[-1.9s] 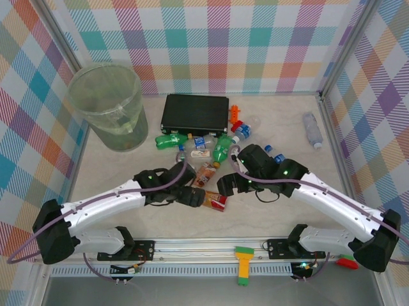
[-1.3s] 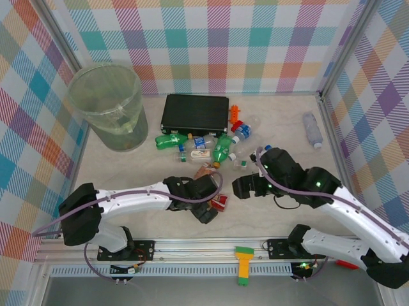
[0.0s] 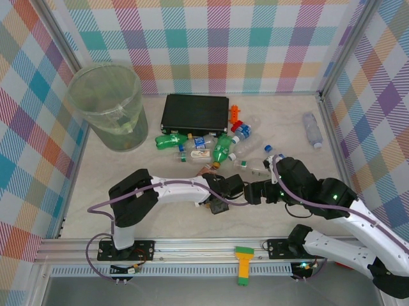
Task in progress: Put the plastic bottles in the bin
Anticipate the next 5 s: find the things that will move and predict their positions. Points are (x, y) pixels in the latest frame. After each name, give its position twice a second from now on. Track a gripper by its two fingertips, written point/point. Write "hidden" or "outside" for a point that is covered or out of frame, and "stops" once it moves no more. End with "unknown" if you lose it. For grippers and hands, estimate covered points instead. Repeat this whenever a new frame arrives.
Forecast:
bottle with red and gold label: (212, 201) hidden (194, 159) (171, 128) (137, 94) (115, 73) hidden hidden hidden hidden hidden
robot's left gripper: (216, 192)/(220, 205) (213, 177)/(221, 189) (192, 146)/(204, 155) (166, 122)/(180, 126) (121, 81)/(137, 80) (90, 69)/(106, 63) (68, 80)/(81, 71) (63, 84)/(85, 68) (68, 87)/(90, 71) (109, 96)/(134, 85) (159, 123)/(184, 122)
robot's right gripper: (247, 190)/(270, 184) (243, 177)/(265, 172) (234, 171)/(255, 162) (229, 167)/(249, 157) (218, 160)/(239, 149) (213, 157)/(233, 145) (214, 156)/(234, 145) (214, 156)/(234, 144) (214, 156)/(234, 144) (222, 156)/(245, 148) (251, 159)/(273, 169)

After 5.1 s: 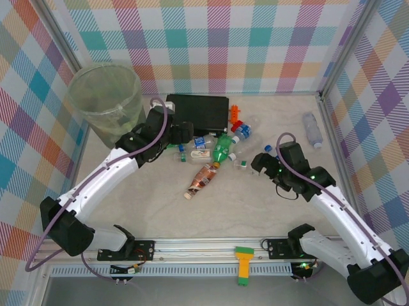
clear square bottle with green neck band: (254, 167) (254, 167) (254, 167) (254, 168) (254, 168) (251, 171) (249, 174) (247, 175) (247, 171) (241, 160) (221, 146)
robot's left gripper: (162, 128)/(187, 127) (167, 138)/(190, 137) (164, 143)/(187, 142) (164, 143)/(188, 142) (164, 144)/(188, 142) (158, 146)/(182, 144) (159, 148)/(182, 146) (161, 148)/(184, 145) (161, 148)/(184, 142) (186, 142)/(199, 134) (201, 136)/(211, 127)
robot's right gripper: (256, 163)/(275, 176) (249, 157)/(270, 165) (247, 150)/(267, 157) (247, 164)/(266, 170) (245, 167)/(266, 170) (242, 155)/(262, 157) (241, 171)/(261, 173) (241, 184)/(261, 183) (243, 185)/(256, 184) (238, 171)/(251, 169) (216, 163)/(228, 158)

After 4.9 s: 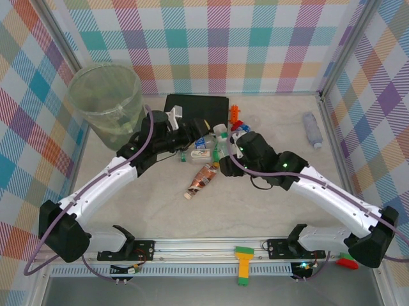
clear square bottle with green neck band: (224, 145) (215, 150) (211, 144) (180, 127) (144, 104) (121, 84) (114, 83) (114, 95) (117, 108) (117, 108) hidden
robot's left gripper: (199, 136)/(209, 127) (204, 136)/(212, 130) (207, 133)/(211, 130) (180, 114)/(186, 111) (126, 86)/(133, 82) (95, 61)/(103, 56) (92, 65)/(101, 60) (90, 76)/(113, 64) (92, 74)/(114, 60) (110, 79)/(133, 67) (137, 109)/(160, 100)
robot's right gripper: (223, 163)/(236, 159) (212, 165)/(224, 159) (206, 166)/(228, 156) (208, 156)/(231, 148) (209, 152)/(233, 143) (212, 148)/(235, 137) (214, 148)/(238, 136) (219, 147)/(244, 136) (220, 147)/(244, 135) (232, 135)/(258, 132) (266, 128)/(291, 135)

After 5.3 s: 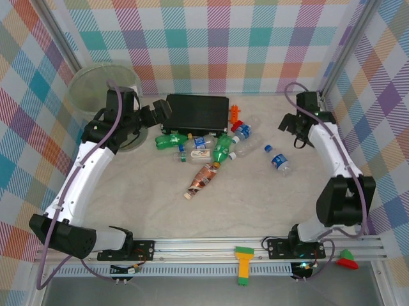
bluish clear bottle with white cap: hidden (313, 130) (313, 130) (313, 130) (310, 130) (302, 132) (297, 130) (268, 120) (239, 115) (217, 114) (197, 113)
robot's left gripper: (144, 117)/(166, 109) (144, 117)/(166, 108) (144, 118)/(166, 109) (144, 116)/(166, 107) (144, 117)/(166, 107) (143, 120)/(165, 109) (141, 121)/(163, 111) (157, 114)/(172, 100) (175, 105)/(183, 93) (179, 104)/(186, 95) (184, 100)/(189, 92)
robot's right gripper: (288, 128)/(309, 138) (299, 117)/(318, 128) (297, 120)/(314, 131) (300, 121)/(318, 130) (301, 123)/(319, 132) (289, 133)/(303, 140) (288, 137)/(296, 140) (267, 117)/(277, 119) (209, 120)/(219, 117) (192, 120)/(202, 117) (190, 122)/(198, 119)

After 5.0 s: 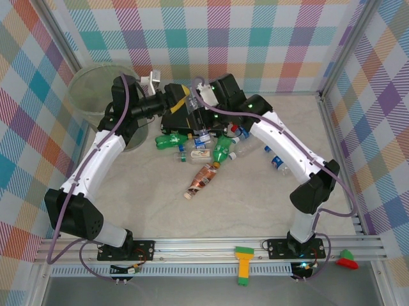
bluish clear bottle with white cap: (197, 113) (194, 112) (192, 111) (192, 110) (183, 103) (136, 79) (98, 64) (95, 69) (96, 76) (105, 96) (107, 102)
robot's left gripper: (184, 100)/(189, 92) (188, 99)/(192, 91) (190, 99)/(193, 91) (191, 99)/(194, 94) (176, 85)/(181, 80) (118, 57)/(127, 51) (77, 55)/(89, 48) (78, 55)/(89, 50) (77, 64)/(96, 55) (75, 66)/(98, 53) (102, 81)/(123, 67)
robot's right gripper: (190, 122)/(198, 119) (188, 120)/(196, 117) (185, 122)/(194, 119) (180, 127)/(200, 119) (199, 118)/(221, 110) (207, 112)/(230, 103) (207, 108)/(230, 98) (205, 106)/(226, 97) (207, 103)/(228, 94) (208, 104)/(229, 96) (224, 103)/(246, 103)

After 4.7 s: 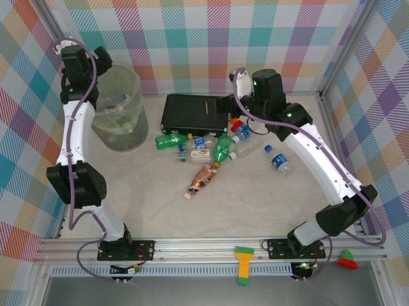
small bottle with blue label and blue cap: (279, 161) (279, 161) (279, 161) (279, 161) (275, 163) (274, 163) (274, 163) (264, 151) (224, 129) (206, 124) (204, 124)
robot's left gripper: (76, 66)/(98, 53) (109, 85)/(129, 71) (152, 100)/(172, 91) (160, 108)/(179, 98) (159, 108)/(178, 99) (160, 109)/(179, 99) (160, 111)/(179, 102) (167, 113)/(184, 103) (186, 108)/(195, 98) (197, 107)/(203, 100) (201, 109)/(204, 106)
robot's right gripper: (209, 104)/(230, 97) (229, 105)/(250, 107) (259, 131)/(279, 140) (271, 142)/(290, 151) (267, 159)/(285, 169) (265, 169)/(281, 176) (267, 166)/(280, 171) (259, 160)/(271, 163) (225, 137)/(237, 135) (204, 138)/(215, 133) (203, 139)/(216, 134)

